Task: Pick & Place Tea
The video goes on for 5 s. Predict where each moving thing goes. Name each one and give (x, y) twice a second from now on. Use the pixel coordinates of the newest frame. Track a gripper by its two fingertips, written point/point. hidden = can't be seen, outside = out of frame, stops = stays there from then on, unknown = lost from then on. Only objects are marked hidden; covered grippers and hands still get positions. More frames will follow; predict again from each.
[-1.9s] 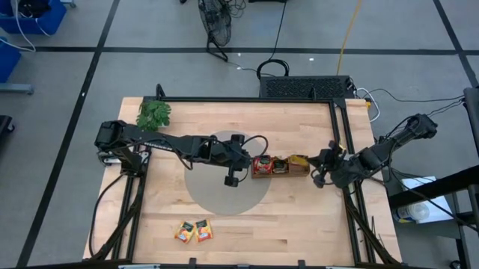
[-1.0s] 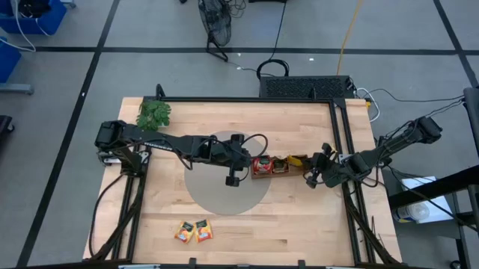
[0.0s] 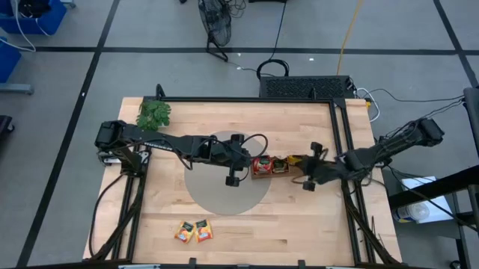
robot's left gripper: (252, 162)/(252, 162) (253, 162)/(253, 162) (249, 163)/(249, 163) (214, 195)/(214, 198) (189, 247)/(195, 255) (186, 252)/(190, 257) (197, 257)/(201, 262) (205, 246)/(208, 251) (182, 234)/(184, 239) (185, 234)/(192, 244) (177, 238)/(182, 247)
robot's right gripper: (294, 165)/(294, 164) (296, 165)/(296, 165) (296, 161)/(296, 161) (292, 157)/(292, 157) (285, 155)/(285, 155) (282, 154)/(282, 154) (283, 153)/(283, 153) (283, 148)/(283, 148) (283, 146)/(283, 146) stops

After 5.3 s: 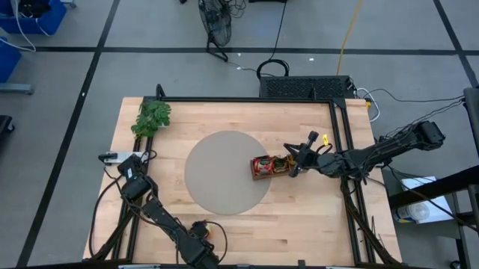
orange-yellow tea packet: (204, 230) (204, 230) (204, 230) hidden hidden hidden hidden hidden hidden (227, 202) (248, 157)
yellow tea packet: hidden hidden (193, 228) (221, 224) (233, 223) stops
robot's left gripper: (178, 236)/(183, 244) (181, 236)/(185, 243) (186, 238)/(186, 238) (208, 227)/(208, 228) (217, 232)/(222, 237) (214, 241)/(224, 250) (206, 235)/(215, 243) (198, 235)/(207, 242) (199, 239)/(200, 240) (222, 195)/(223, 197) (245, 155)/(245, 156)
robot's right gripper: (283, 143)/(283, 143) (282, 145)/(282, 145) (281, 146)/(281, 146) (281, 146)/(281, 146) (281, 146)/(281, 146) (281, 148)/(281, 148) (280, 150)/(280, 150) (280, 150)/(280, 150) (280, 150)/(280, 150) (273, 172)/(273, 172) (261, 164)/(261, 160)

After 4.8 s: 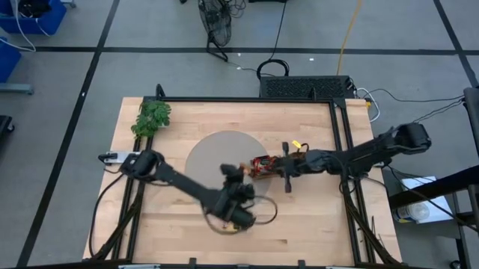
orange-yellow tea packet: (245, 169) (251, 156) (255, 156) (259, 155) (268, 155) (292, 161) hidden hidden hidden hidden (295, 159)
robot's left gripper: (242, 167)/(243, 168) (249, 151)/(249, 152) (256, 153)/(256, 154) (255, 151)/(255, 152) (243, 146)/(246, 152) (228, 143)/(232, 148) (242, 158)/(243, 164) (238, 155)/(240, 160) stops
robot's right gripper: (264, 168)/(264, 168) (261, 160)/(261, 153) (261, 159)/(261, 152) (261, 156)/(261, 156) (267, 153)/(267, 153) (300, 169)/(300, 169) (301, 166)/(301, 166) (299, 166)/(299, 166) (297, 162)/(296, 160) (297, 161)/(296, 156) (303, 165)/(304, 160)

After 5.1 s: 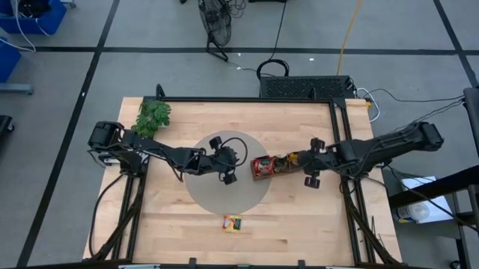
robot's left gripper: (238, 153)/(240, 158) (238, 153)/(240, 158) (238, 153)/(240, 158) (238, 153)/(240, 158) (237, 153)/(239, 158) (237, 153)/(239, 158) (237, 153)/(239, 158) (237, 153)/(239, 158) (235, 154)/(237, 160) (230, 166)/(232, 171) (224, 207)/(223, 213)
robot's right gripper: (302, 167)/(303, 162) (299, 170)/(300, 165) (301, 164)/(301, 164) (304, 164)/(304, 164) (296, 152)/(296, 152) (299, 153)/(299, 153) (295, 152)/(295, 149) (287, 155)/(287, 148) (262, 203)/(258, 195) (251, 220)/(247, 212) (262, 212)/(258, 204)

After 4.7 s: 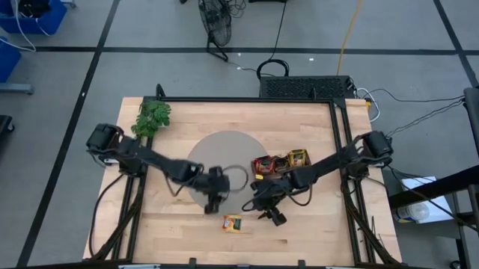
yellow tea packet: (233, 223) (233, 223) (233, 219) (235, 208) (236, 197) (236, 181) (234, 158) (232, 140) (232, 141) (234, 143) (259, 159)
robot's left gripper: (228, 193)/(227, 198) (221, 207)/(222, 213) (223, 212)/(225, 221) (224, 217)/(225, 224) (227, 218)/(227, 218) (236, 163)/(236, 163) (231, 140)/(231, 140) (225, 137)/(225, 137) (228, 140)/(228, 140) (229, 141)/(229, 141) (229, 144)/(230, 146)
robot's right gripper: (255, 219)/(251, 212) (263, 212)/(259, 204) (265, 212)/(261, 205) (265, 212)/(261, 205) (265, 212)/(261, 205) (252, 186)/(250, 178) (243, 159)/(244, 151) (242, 150)/(245, 142) (237, 152)/(240, 144) (238, 146)/(239, 144) (257, 153)/(257, 153)

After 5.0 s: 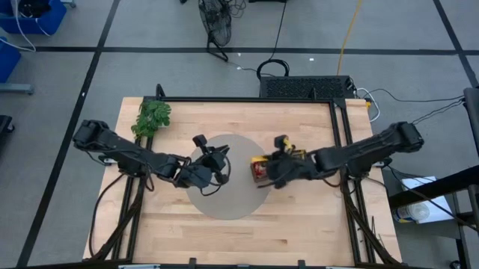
yellow tea packet: (259, 159) hidden hidden hidden hidden hidden hidden (299, 158) stops
robot's left gripper: (229, 144)/(230, 146) (227, 137)/(228, 139) (225, 136)/(226, 138) (225, 136)/(227, 138) (224, 136)/(226, 138) (224, 136)/(226, 138) (227, 151)/(227, 153) (196, 152)/(196, 154) stops
robot's right gripper: (257, 153)/(257, 153) (301, 165)/(301, 165) (309, 162)/(309, 162) (306, 158)/(306, 158) (305, 160)/(305, 160) (303, 163)/(302, 157) (293, 157)/(295, 148) (309, 146)/(312, 137) (303, 162)/(303, 153) (300, 172)/(299, 164) (300, 173)/(299, 164)

